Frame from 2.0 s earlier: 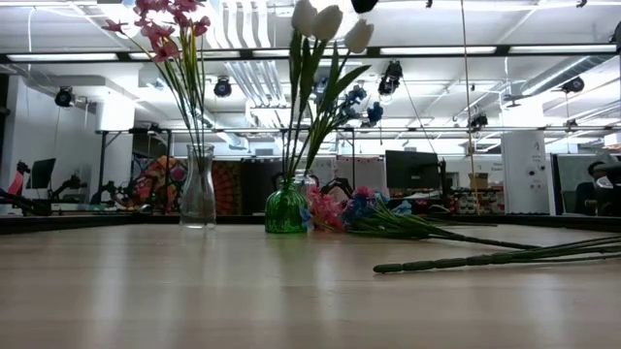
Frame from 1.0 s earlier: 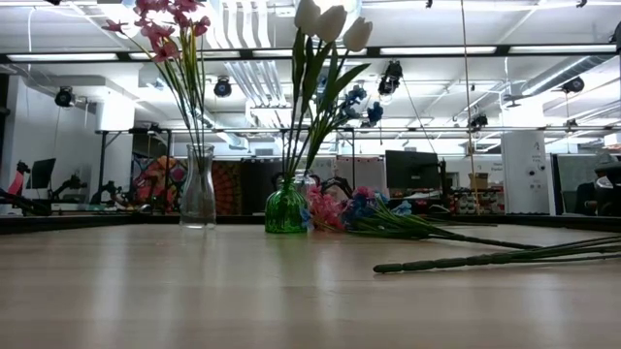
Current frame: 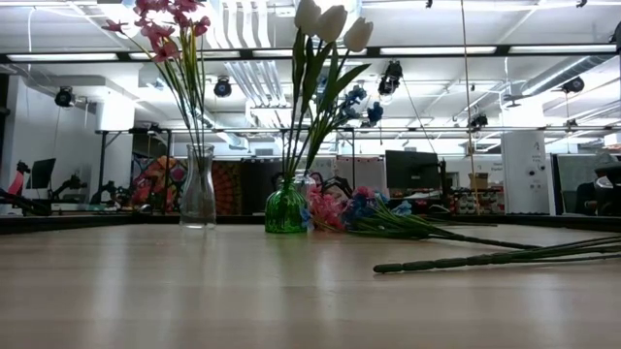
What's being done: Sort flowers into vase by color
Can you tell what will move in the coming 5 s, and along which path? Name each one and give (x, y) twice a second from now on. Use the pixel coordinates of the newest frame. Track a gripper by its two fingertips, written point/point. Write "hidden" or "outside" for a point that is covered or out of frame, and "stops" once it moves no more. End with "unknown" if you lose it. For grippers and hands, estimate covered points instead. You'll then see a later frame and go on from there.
robot's left gripper: outside outside outside outside outside outside outside outside outside (279, 17)/(279, 17) (287, 44)/(287, 44)
robot's right gripper: outside outside outside outside outside outside (350, 8)/(352, 18) (357, 40)/(361, 49) (376, 28)/(380, 41) stops

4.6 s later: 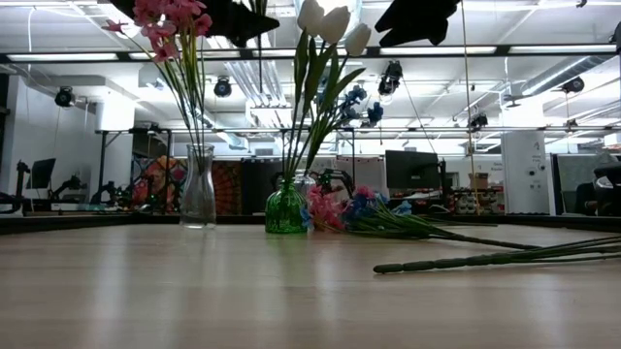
blue flower bunch: (259, 23) (262, 23) (265, 23) (272, 25) (279, 27) (282, 27) (282, 27) (289, 29) (296, 31) (294, 41) (291, 54)
robot's left gripper: (276, 22)/(276, 22) (287, 42)/(287, 42) (280, 28)/(280, 28) (288, 16)/(288, 16) (296, 5)/(296, 5) (298, 10)/(298, 10) (299, 11)/(299, 10) (289, 15)/(288, 9) (248, 7)/outside outside outside
robot's right gripper: (376, 29)/(380, 43) (376, 29)/(380, 43) (393, 21)/(401, 36) outside outside outside outside outside outside (283, 27)/(283, 27) (289, 45)/(289, 45)

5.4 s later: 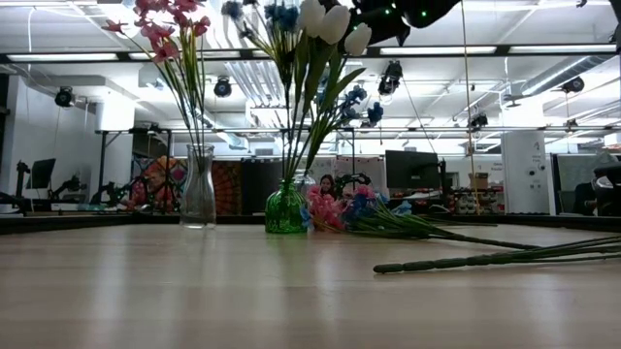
blue flower bunch: (285, 66) (290, 85) (290, 90) (290, 92) (290, 94) (290, 96) (290, 95) (290, 94) (290, 93) (291, 94) (294, 104)
robot's right gripper: (287, 56)/(287, 56) (295, 73)/(295, 73) (293, 77)/(293, 77) (294, 78)/(294, 78) (293, 79)/(294, 79) (293, 81)/(293, 81) (292, 80)/(292, 80) (292, 72)/(292, 72) (293, 70)/(293, 70) (291, 77)/(292, 78) (292, 70)/(296, 75)

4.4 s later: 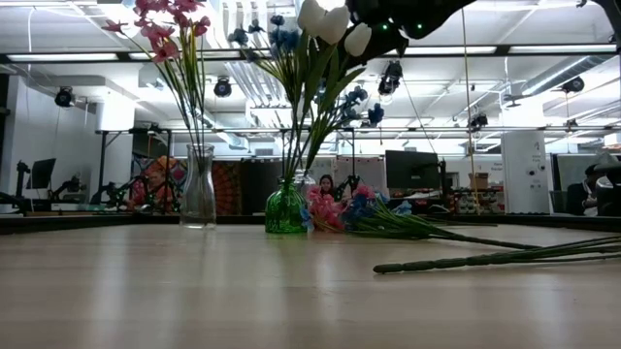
blue flower bunch: (290, 92) (294, 102) (297, 112) (300, 120) stops
robot's left gripper: outside outside outside outside outside outside outside outside outside outside (461, 106)/(525, 95)
robot's right gripper: (291, 76)/(292, 77) (290, 73)/(294, 77) (300, 60)/(304, 67) (308, 47)/(313, 53) (327, 17)/(332, 26) (382, 26)/(390, 32) (449, 44)/(446, 50) (530, 91)/(509, 98) (599, 42)/(561, 59) outside outside

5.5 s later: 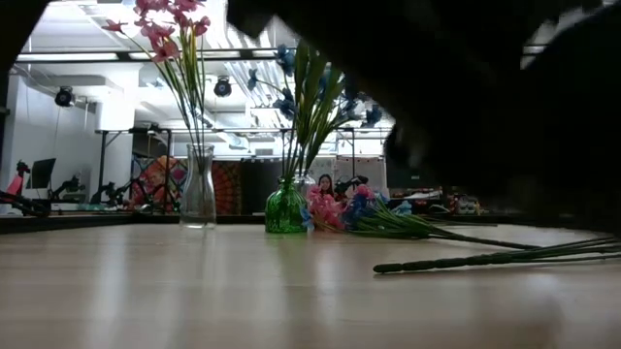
pink flower bunch: (534, 255) (532, 238) (530, 222) (488, 169) hidden hidden hidden hidden hidden hidden hidden
robot's left gripper: (543, 208)/outside (521, 237)/(560, 252) (520, 243)/(522, 243) (434, 139)/(434, 139) (292, 35)/(292, 35) outside outside outside outside outside outside
robot's right gripper: outside outside outside outside outside outside (489, 36)/(471, 53) outside outside outside outside

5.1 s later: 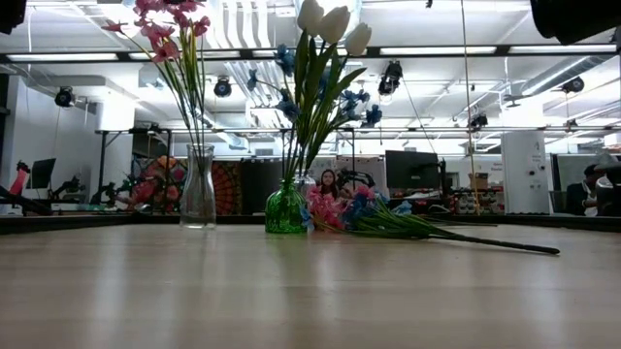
pink flower bunch: hidden hidden (266, 74) (262, 92) (277, 104) (277, 106) (232, 78) (188, 49) (183, 54) (188, 67) (192, 78)
robot's left gripper: outside outside outside outside outside outside outside outside outside outside (209, 4)/(209, 4)
robot's right gripper: outside outside outside outside outside outside/(264, 7) (293, 1)/(297, 20) (305, 5)/(308, 22) (306, 8)/(308, 24) (304, 22)/(307, 35) (306, 28)/(309, 40)

